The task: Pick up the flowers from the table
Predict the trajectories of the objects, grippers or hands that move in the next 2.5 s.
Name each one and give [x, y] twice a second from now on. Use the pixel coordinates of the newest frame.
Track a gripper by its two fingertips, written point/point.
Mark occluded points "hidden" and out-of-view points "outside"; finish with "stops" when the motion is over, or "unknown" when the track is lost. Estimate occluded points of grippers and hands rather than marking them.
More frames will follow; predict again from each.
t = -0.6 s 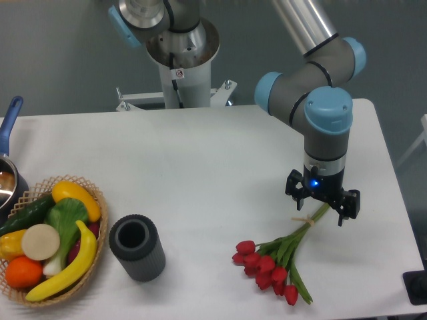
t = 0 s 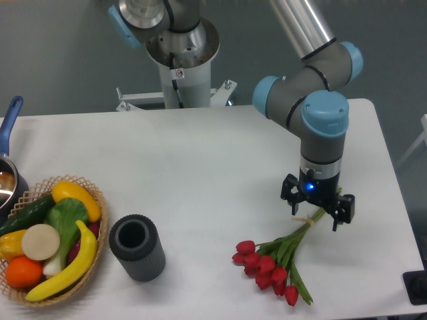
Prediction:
bunch of red tulips: [283, 255] [283, 255] [283, 255] [285, 252] [289, 247] [291, 244]
gripper: [335, 224]/[298, 210] [314, 237]/[280, 221] [307, 251]/[275, 233] [300, 258]/[276, 243] [292, 248]/[292, 248] [303, 232]/[303, 232]

